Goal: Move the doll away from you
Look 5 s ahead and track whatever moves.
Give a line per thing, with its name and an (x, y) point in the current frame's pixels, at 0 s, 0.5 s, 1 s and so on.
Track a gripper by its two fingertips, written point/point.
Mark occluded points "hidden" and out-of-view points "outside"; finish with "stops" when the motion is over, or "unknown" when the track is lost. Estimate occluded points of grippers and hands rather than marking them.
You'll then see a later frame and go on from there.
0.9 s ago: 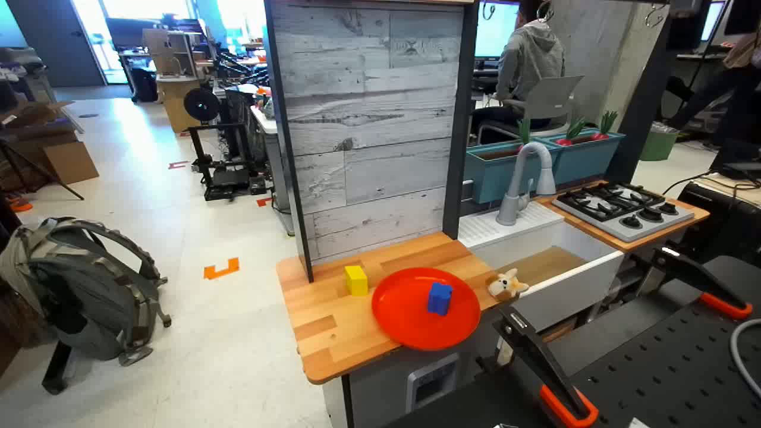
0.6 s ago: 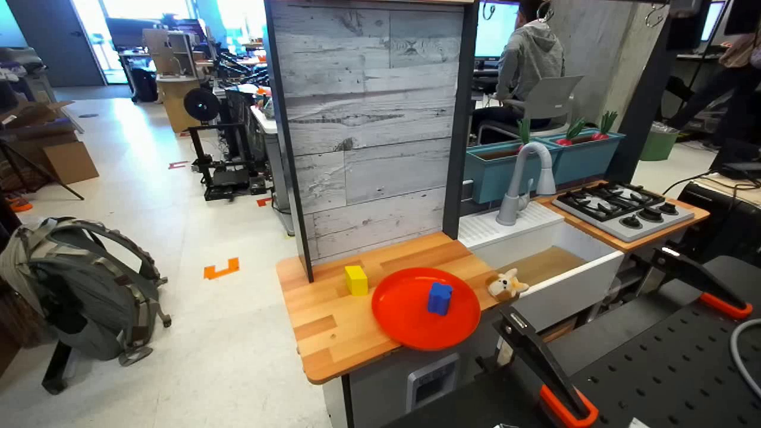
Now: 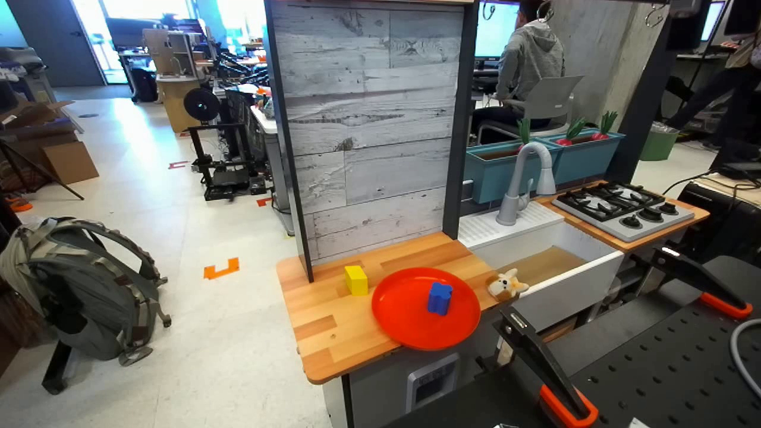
small tan and white plush doll: (507, 284) (507, 284) (507, 284) (507, 284) (507, 284) (507, 284) (507, 284) (507, 284) (503, 280) (493, 271) (484, 261)
gripper: (743, 31)/(689, 47) (743, 31)/(689, 47) (739, 30)/(685, 46) (642, 75)/(591, 86) (575, 157)/(530, 171) (565, 219)/(523, 232) (553, 254)/(513, 267) (542, 274)/(505, 288) (519, 280)/(500, 287) (507, 276)/(507, 276) (500, 270)/(500, 271)

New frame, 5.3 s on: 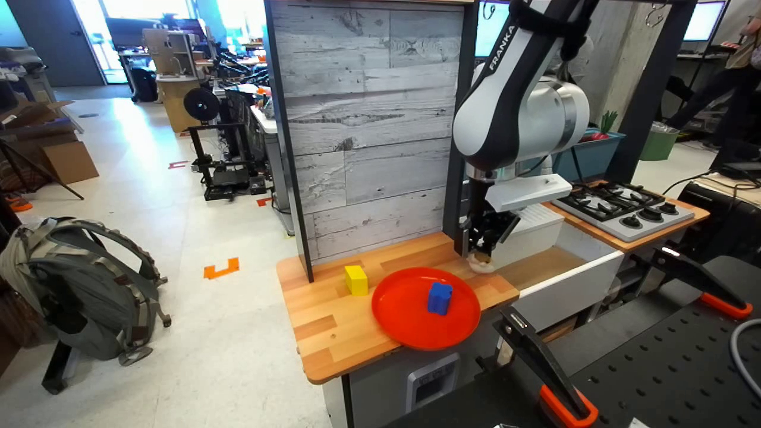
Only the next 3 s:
small tan and white plush doll: (479, 256) (458, 250) (436, 245) (417, 241) (407, 246) (397, 250) (391, 253)
gripper: (485, 261)/(484, 261) (442, 228)/(442, 228) (430, 226)/(429, 226) (423, 247)/(422, 247) (425, 245)/(411, 248) (433, 239)/(400, 246) (433, 226)/(396, 232)

